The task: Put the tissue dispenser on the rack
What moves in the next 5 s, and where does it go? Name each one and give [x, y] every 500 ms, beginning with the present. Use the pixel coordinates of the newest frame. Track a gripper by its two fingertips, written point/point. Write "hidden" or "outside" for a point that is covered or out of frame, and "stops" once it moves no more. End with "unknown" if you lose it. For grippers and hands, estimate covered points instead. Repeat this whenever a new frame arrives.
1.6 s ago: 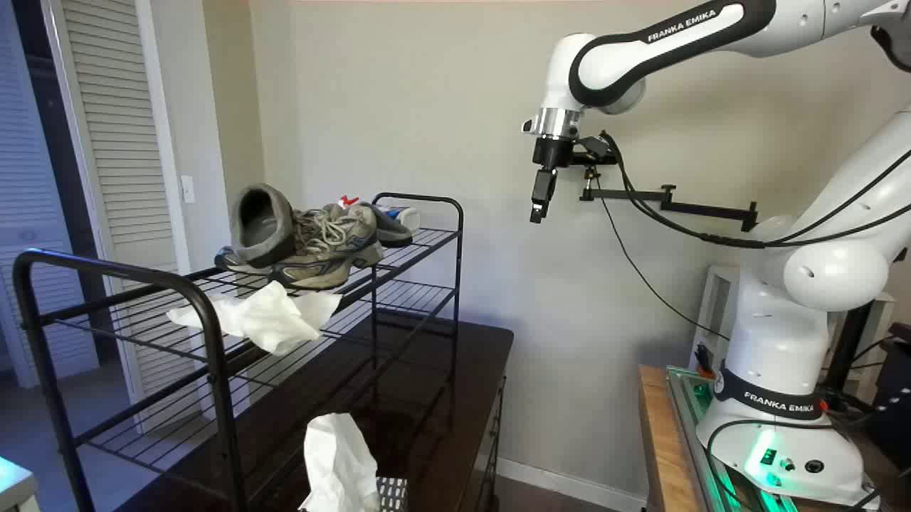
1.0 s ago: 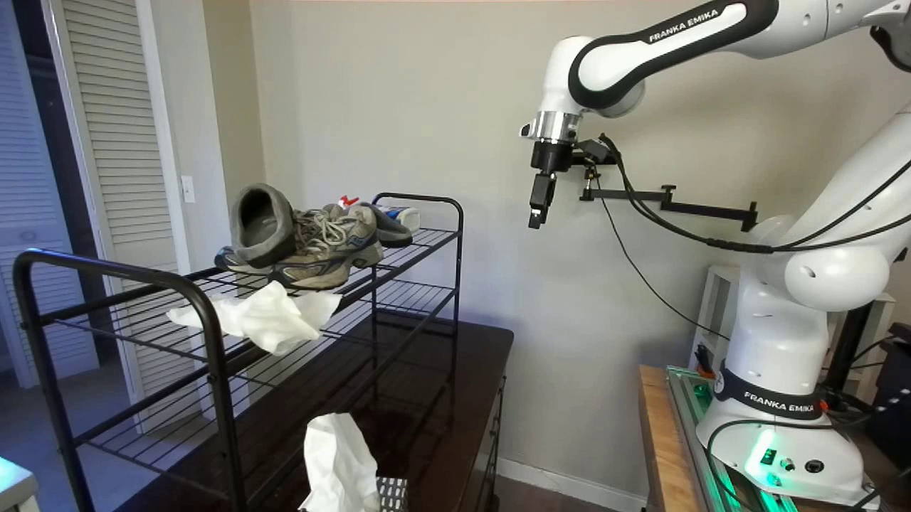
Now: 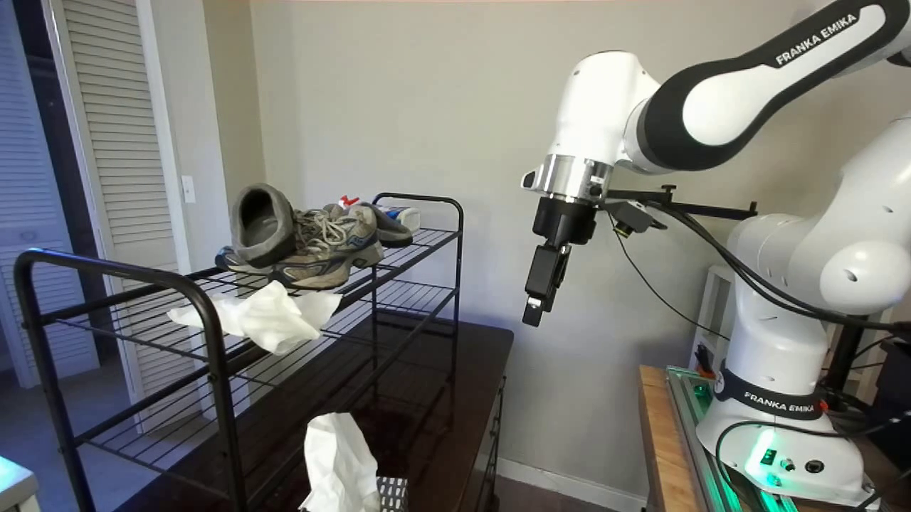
gripper: [542, 310]/[529, 323] [531, 370]/[509, 395] [522, 378]/[497, 402] [502, 416]/[469, 441] [470, 463]/[441, 508] [420, 452]/[391, 502] [406, 443]/[377, 491] [383, 446]/[358, 496] [376, 457]/[353, 509] [366, 478]/outside [362, 491]/[359, 496]

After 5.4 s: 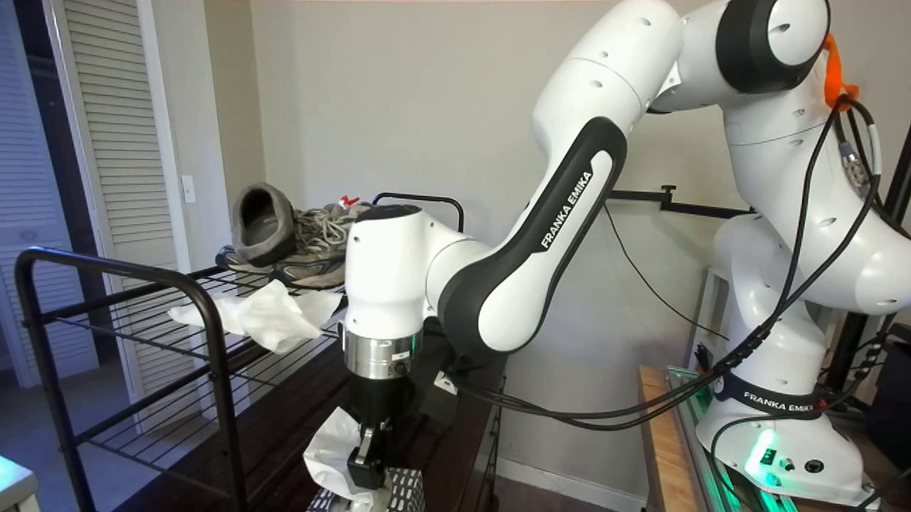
patterned tissue box: [364, 503] [406, 472] [436, 418] [431, 352] [434, 305] [388, 278] [298, 226] [225, 182] [197, 170] [177, 166] [162, 195]
gripper: [378, 482]/[376, 486] [419, 422]/[417, 426] [448, 357]/[446, 360] [446, 295]/[444, 296] [458, 247]/[456, 248] [430, 238]/[428, 239] [335, 152]/[331, 151] [270, 115]/[265, 115] [252, 128]/[247, 128] [229, 119]/[224, 119] [214, 153]/[209, 154]

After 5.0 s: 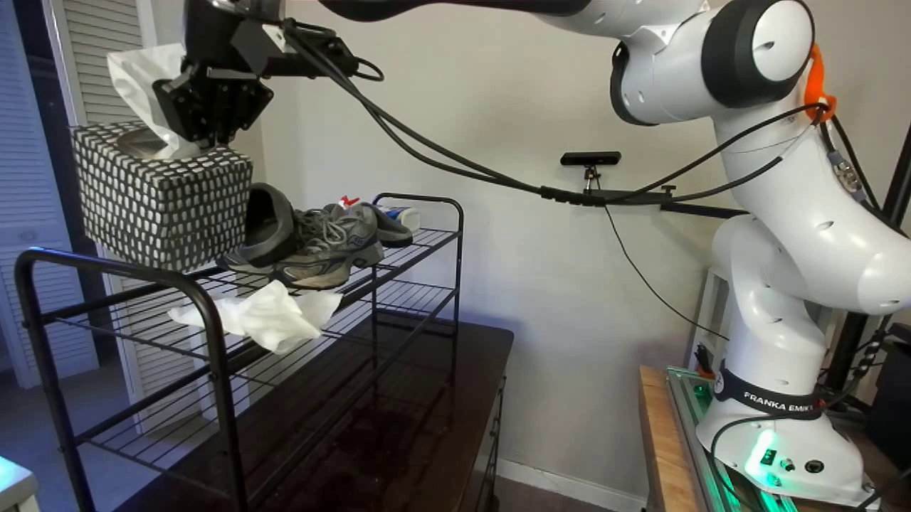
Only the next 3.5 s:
patterned tissue box: [162, 195] [183, 216] [165, 228] [156, 235] [168, 248] [185, 264] [195, 273] [195, 273]
crumpled white tissue: [265, 316] [265, 316] [265, 316] [265, 316] [275, 314] [288, 313] [296, 311] [296, 311]
gripper: [214, 153]/[209, 154] [232, 174]/[228, 176] [218, 180]/[212, 181] [209, 187]/[203, 188] [212, 197]/[207, 198] [216, 199]/[205, 203] [234, 183]/[188, 196] unknown

